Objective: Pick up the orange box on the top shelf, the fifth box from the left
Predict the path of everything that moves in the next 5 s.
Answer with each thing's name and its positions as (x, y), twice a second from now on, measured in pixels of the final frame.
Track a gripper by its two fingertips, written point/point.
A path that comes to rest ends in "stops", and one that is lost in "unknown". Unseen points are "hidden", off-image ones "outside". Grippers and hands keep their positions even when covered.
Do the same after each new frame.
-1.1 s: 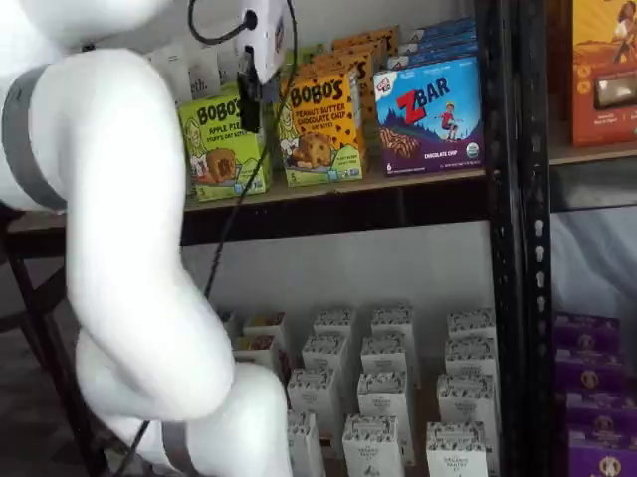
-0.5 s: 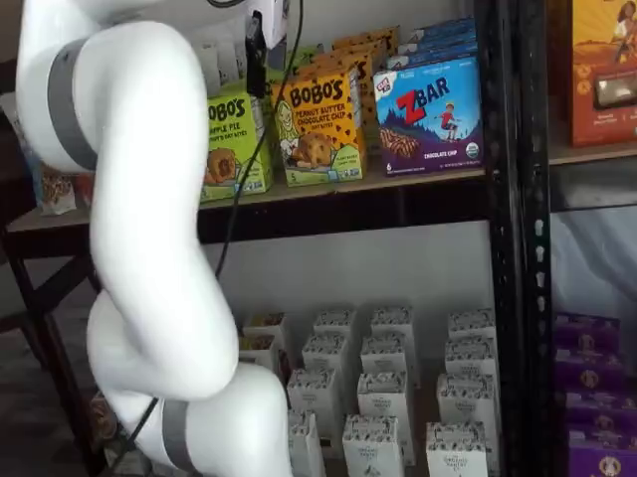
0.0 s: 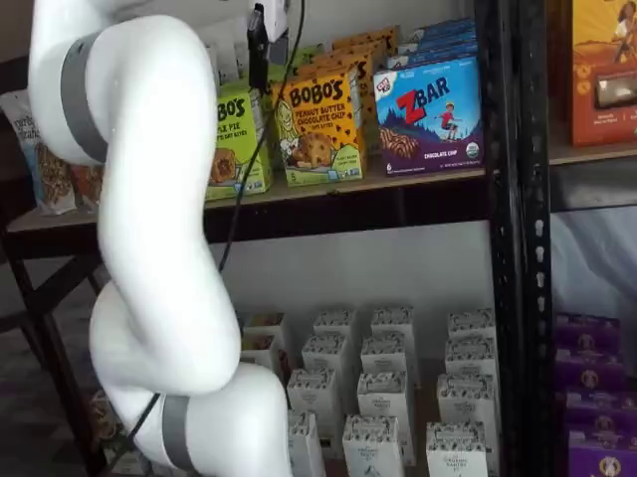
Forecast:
gripper: (260, 84)/(278, 62) (262, 85)/(280, 61) (278, 92)/(294, 67) (286, 101)/(302, 75) (283, 96)/(299, 70) (290, 103)/(305, 77) (296, 119)/(311, 92) (297, 125)/(312, 100) (297, 124)/(309, 103) stops

